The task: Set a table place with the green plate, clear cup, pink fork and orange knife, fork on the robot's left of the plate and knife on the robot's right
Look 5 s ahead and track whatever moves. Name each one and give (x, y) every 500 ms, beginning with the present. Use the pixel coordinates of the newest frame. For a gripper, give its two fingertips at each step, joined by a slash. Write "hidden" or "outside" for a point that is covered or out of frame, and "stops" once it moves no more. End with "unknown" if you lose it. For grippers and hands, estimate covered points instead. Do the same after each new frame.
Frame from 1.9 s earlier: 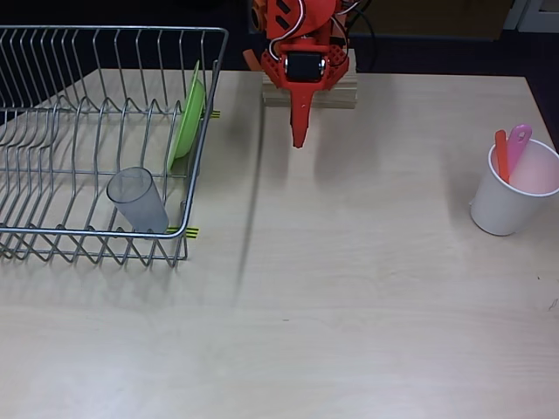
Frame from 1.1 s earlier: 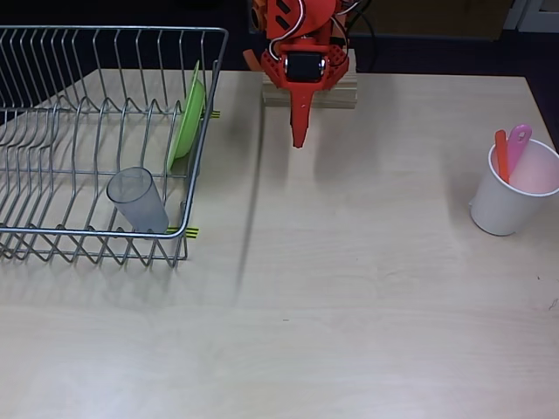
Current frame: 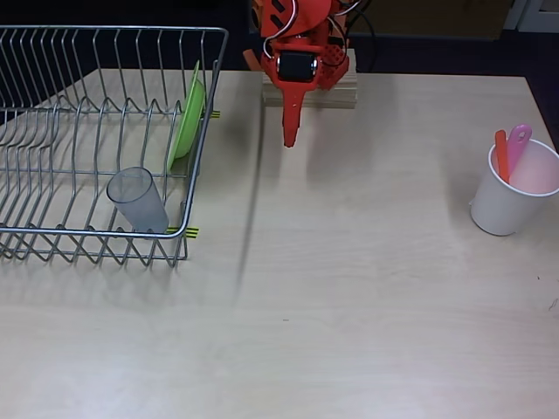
green plate: (186, 119) (186, 119) (186, 119) (186, 119) (186, 119) (184, 118) (180, 114) (173, 73) (182, 72) (289, 120) (300, 169)
gripper: (288, 146)/(288, 146) (286, 125)/(286, 125) (272, 110)/(271, 110) (234, 82)/(192, 74) (211, 81)/(173, 67) (198, 98)/(180, 92) (184, 102)/(183, 102) (168, 56)/(167, 56) (216, 38)/(216, 38) (326, 83)/(326, 83) (338, 155)/(338, 155)

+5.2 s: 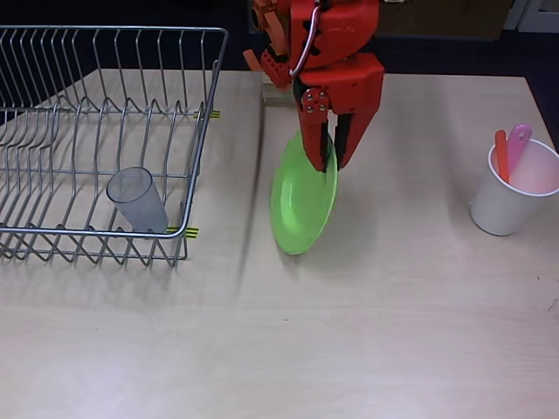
green plate: (304, 189) (310, 198) (316, 207) (319, 213) stops
clear cup: (138, 201) (138, 201) (138, 201) (138, 201) (138, 201) (138, 201) (138, 201) (138, 201) (157, 201) (205, 202) (253, 204)
gripper: (337, 174)/(337, 174) (376, 192)/(374, 192) (385, 202)/(352, 204) (390, 210)/(364, 212) (315, 182)/(293, 185) (142, 130)/(87, 123) (148, 158)/(77, 178) (166, 177)/(105, 212) (155, 188)/(114, 211) (141, 171)/(96, 191) (207, 128)/(167, 143)

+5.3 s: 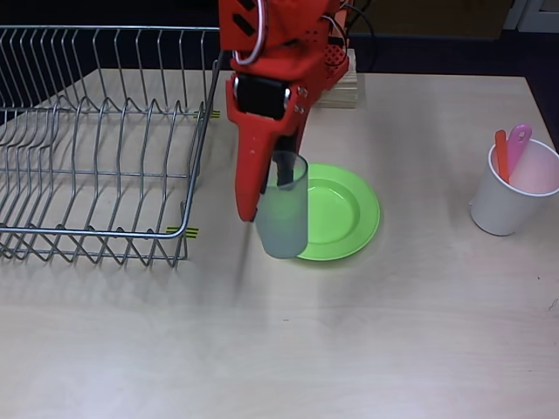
clear cup: (281, 204) (296, 237) (310, 270) (318, 282) (322, 282) stops
gripper: (284, 196)/(258, 224) (323, 258)/(301, 294) (323, 265)/(299, 302) (323, 257)/(289, 306) (327, 250)/(293, 299) (331, 240)/(297, 293) (323, 213)/(276, 270) (360, 161)/(322, 194) (409, 125)/(384, 153) (454, 89)/(435, 115) (486, 90)/outside

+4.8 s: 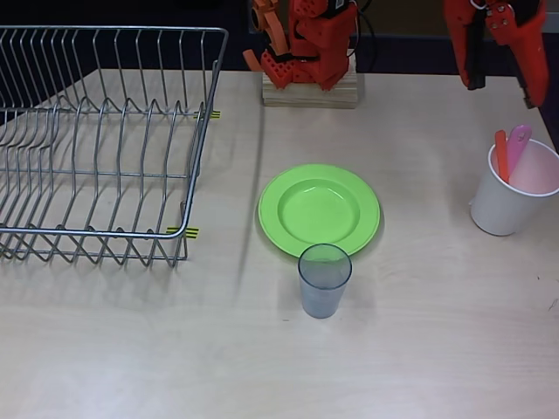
pink fork: (510, 168) (510, 168) (510, 168) (510, 168) (510, 168) (512, 167) (521, 159) (533, 132) (526, 116) (469, 168) (410, 225)
gripper: (473, 92)/(520, 112) (493, 92)/outside (486, 99)/(513, 116) (501, 98)/(525, 126) (516, 116)/(528, 133) (514, 127)/(524, 141) (523, 132)/(524, 132) (555, 96)/(555, 96) outside (459, 158)/(459, 158) (421, 193)/(421, 193)

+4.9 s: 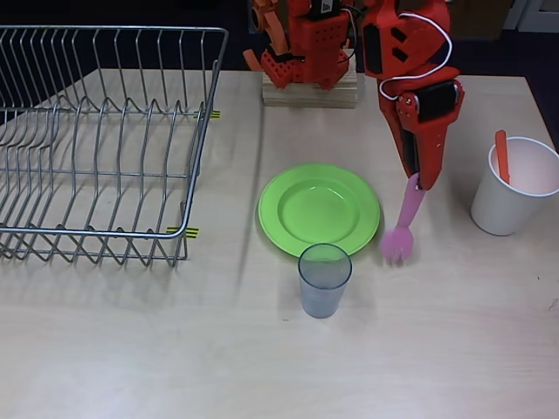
pink fork: (405, 221) (424, 236) (418, 238) (406, 232) stops
orange knife: (504, 175) (504, 175) (504, 175) (504, 175) (504, 175) (504, 175) (504, 175) (505, 175) (505, 175) (509, 159) (514, 116)
gripper: (418, 187)/(418, 187) (435, 201)/(435, 201) (414, 199)/(414, 199) (403, 191)/(403, 191) (396, 185)/(399, 190) (397, 177)/(402, 185) (453, 116)/(465, 122) (478, 127)/(493, 136) (495, 135)/(497, 136) (512, 122)/(512, 122) (512, 62)/(512, 62)

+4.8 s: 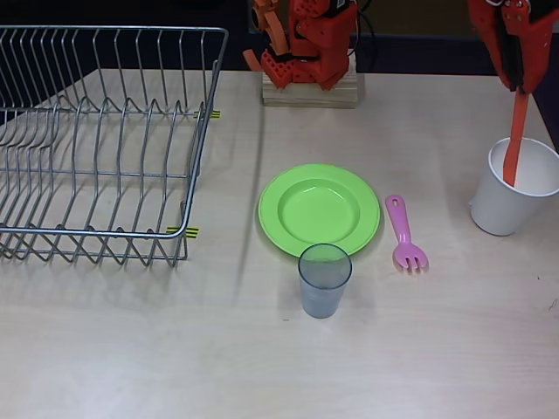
orange knife: (516, 138) (510, 83) (380, 147) (304, 176) (263, 197) (243, 208) (228, 226) (225, 230) stops
gripper: (516, 91)/(516, 91) (502, 30)/(502, 30) (378, 98)/(378, 98) (299, 128)/(299, 128) (264, 157)/(264, 157) (253, 165)/(254, 166) (253, 166)/(261, 171) (287, 154)/(288, 154) (301, 143)/(301, 143) (306, 147)/(306, 147) (315, 146)/(315, 146)

